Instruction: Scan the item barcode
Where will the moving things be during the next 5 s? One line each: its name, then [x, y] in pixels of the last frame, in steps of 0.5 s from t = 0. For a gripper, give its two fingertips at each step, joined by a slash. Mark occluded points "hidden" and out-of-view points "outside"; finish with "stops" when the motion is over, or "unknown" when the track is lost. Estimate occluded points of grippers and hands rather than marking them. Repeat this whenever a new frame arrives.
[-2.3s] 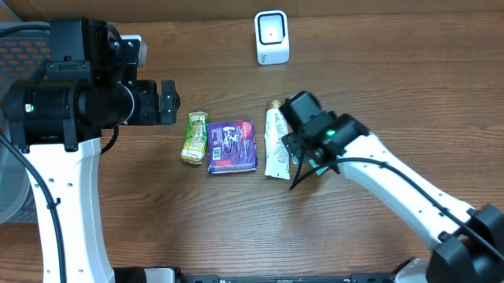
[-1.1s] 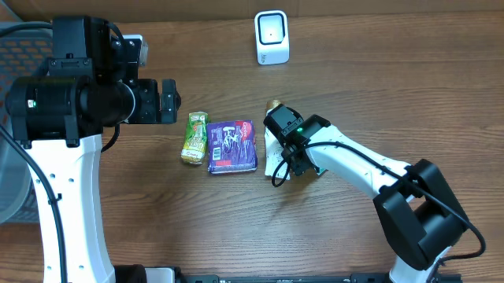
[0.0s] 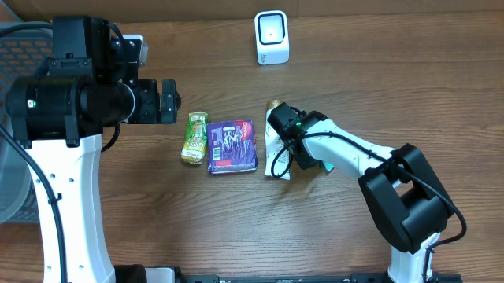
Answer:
teal wipes packet: [313, 149] [318, 151] [319, 118] [314, 122] [317, 132] [320, 138] [321, 140] [325, 142] [332, 144] [338, 146] [345, 148]
robot's right gripper: [319, 155]/[325, 150] [311, 157]/[311, 157] [323, 111]/[323, 111] [313, 131]/[313, 131] [314, 139]/[315, 139] [337, 142]/[347, 147] [335, 114]/[356, 117] [294, 120]/[313, 113] [289, 131]/[306, 126] [307, 129]/[324, 127] [342, 114]/[359, 119]

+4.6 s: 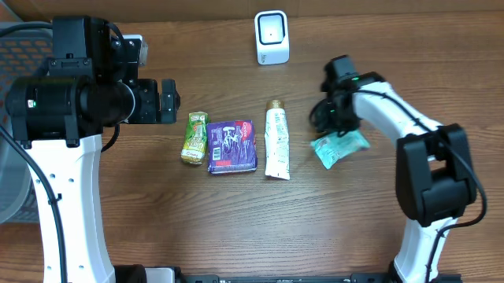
teal wipes packet: [339, 146] [346, 149] [346, 149] [346, 149] [324, 145] [318, 137] [326, 107] hidden hidden [285, 11] [285, 14]
robot's right gripper: [318, 128]/[335, 127] [354, 111]/[370, 118] [368, 139]/[379, 148] [357, 142]/[367, 150] [336, 151]/[337, 151] [333, 143]/[333, 143] [348, 104]/[348, 104] [349, 110]/[349, 110] [340, 44]/[340, 44] [299, 20]/[299, 20] [291, 21]/[291, 21]

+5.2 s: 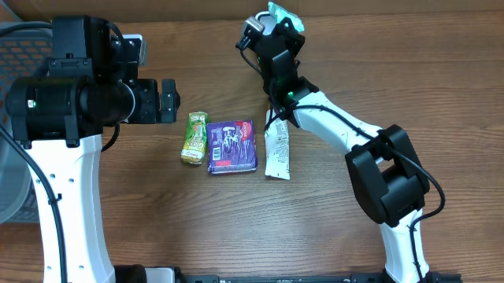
teal wipes packet: [285, 16] [279, 22] [278, 23] [280, 21] [307, 34] [365, 70] [374, 101] [378, 117] [377, 124] [375, 130] [375, 131]
robot's right gripper: [287, 23]/[287, 23] [279, 26]/[279, 26] [279, 28]/[279, 28] [280, 31]/[280, 31] [334, 40]/[334, 40] [393, 70]/[393, 70] [392, 104]/[392, 104] [393, 122]/[393, 122] [388, 97]/[414, 120] [286, 101]/[312, 106] [277, 126]/[300, 133]

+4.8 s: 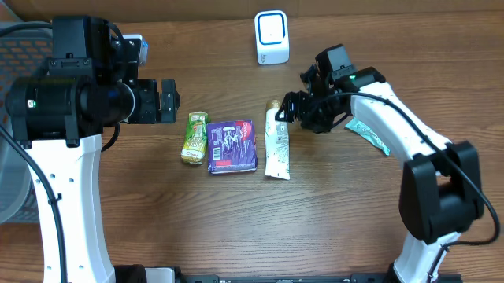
white tube with gold cap: [277, 141] [277, 141] [272, 140] [290, 111] [303, 94] [328, 49] [310, 10] [296, 11] [295, 17] [298, 22] [305, 29]
robot's right gripper: [276, 120]/[299, 127] [271, 139]/[294, 146] [275, 139]/[276, 139] [287, 120]/[287, 120] [304, 99]/[304, 99] [334, 53]/[334, 53] outside [298, 11]/[298, 11] [292, 25]/[292, 25] [295, 25]/[295, 25] [306, 27]/[306, 27]

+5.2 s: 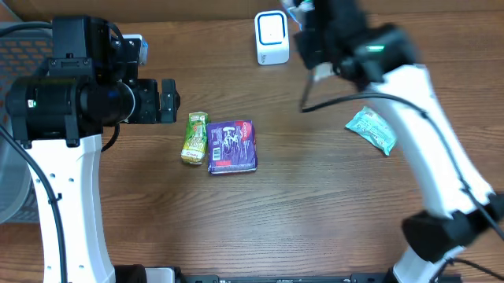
teal wipes packet: [375, 131] [375, 131] [383, 135] [398, 137] [403, 138] stops
white tube with gold cap: [309, 33] [342, 94] [350, 132] [362, 134] [367, 135] stops
purple square pack: [232, 146] [232, 146] [232, 146] [232, 146] [232, 146] [232, 146] [232, 146] [229, 150] [257, 140] [275, 135] [269, 153]
robot's right gripper: [315, 33]/[315, 33] [343, 96]/[343, 96] [355, 128]/[358, 130] [335, 112]/[362, 127] [253, 113]/[278, 110] [234, 130]/[254, 117] [236, 131]/[253, 117] [235, 136]/[247, 125] [274, 137]/[275, 137] [288, 140]/[295, 141] [283, 142]/[306, 135]

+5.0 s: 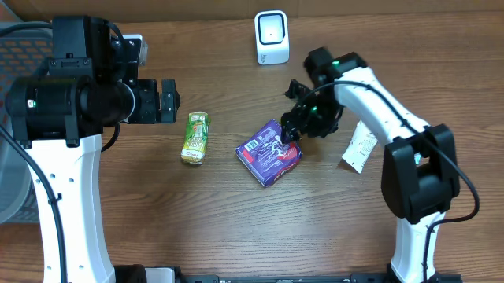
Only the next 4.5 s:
purple square pack: [269, 153] [269, 153] [270, 152] [275, 110] [286, 79] [307, 37] [324, 0] [331, 0] [307, 5] [298, 14]
robot's right gripper: [283, 142]/[306, 135] [278, 149]/[287, 143] [284, 146]/[285, 146] [300, 93]/[300, 93] [310, 78]/[310, 78] [338, 25]/[338, 25] [341, 2]/[341, 2] outside [303, 1]/[303, 1] [300, 7]/[300, 7]

